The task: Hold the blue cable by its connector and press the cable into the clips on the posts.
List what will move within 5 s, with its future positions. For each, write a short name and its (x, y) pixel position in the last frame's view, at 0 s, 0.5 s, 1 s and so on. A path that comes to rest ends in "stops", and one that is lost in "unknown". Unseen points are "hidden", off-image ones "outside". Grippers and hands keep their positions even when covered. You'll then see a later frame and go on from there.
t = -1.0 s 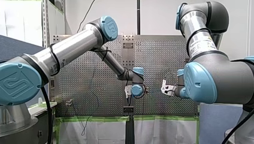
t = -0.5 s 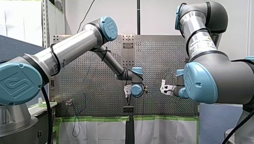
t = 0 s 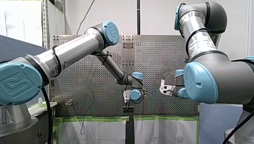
robot's left gripper: (142, 93) (140, 94) (141, 89) (137, 88) (137, 89) (136, 93) (140, 89) (145, 97) (144, 94) (144, 93) (143, 92)

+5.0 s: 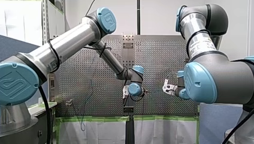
thin blue cable: (110, 78) (110, 77) (110, 75) (110, 73) (110, 72) (110, 70) (111, 71) (112, 72) stops
robot's left gripper: (143, 92) (141, 92) (142, 86) (138, 77) (133, 69) (129, 65) (123, 64) (116, 64) (110, 74) stops
robot's right gripper: (170, 89) (170, 89) (171, 89) (171, 89) (171, 89) (172, 90) (174, 87) (175, 78) (176, 66) stops

